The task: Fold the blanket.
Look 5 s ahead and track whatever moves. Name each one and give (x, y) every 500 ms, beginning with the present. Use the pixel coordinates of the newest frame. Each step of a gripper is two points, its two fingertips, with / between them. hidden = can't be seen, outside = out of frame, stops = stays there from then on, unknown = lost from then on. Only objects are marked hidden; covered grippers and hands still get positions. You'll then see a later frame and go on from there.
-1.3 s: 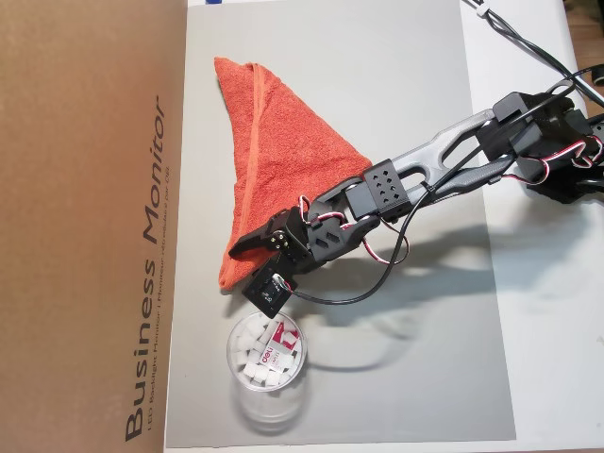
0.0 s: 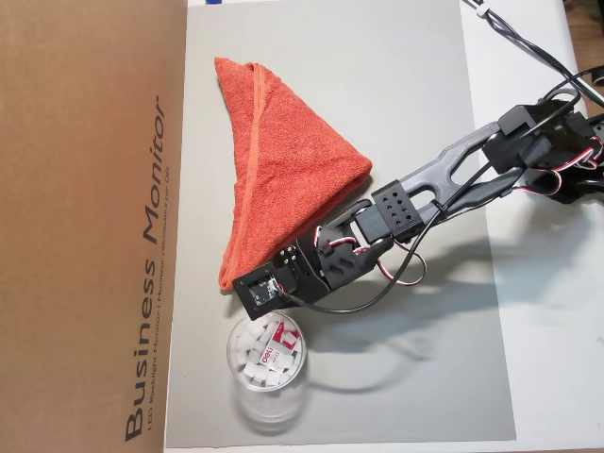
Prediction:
gripper: (257, 309)/(248, 292) (261, 299)/(252, 283) (259, 253)/(249, 236) (268, 183)/(268, 181) (282, 87)/(282, 87) (311, 17)/(311, 17) (344, 27)/(344, 27) (383, 52)/(383, 52) (398, 89)/(398, 89) (406, 115)/(406, 115) (412, 126)/(412, 126)

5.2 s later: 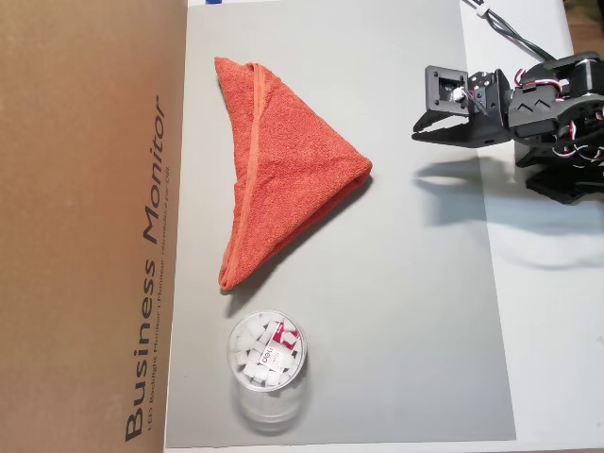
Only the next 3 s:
gripper: (412, 130)/(412, 130) (411, 134)/(411, 134) (411, 142)/(411, 142) (425, 152)/(425, 152) (443, 160)/(443, 160) stops

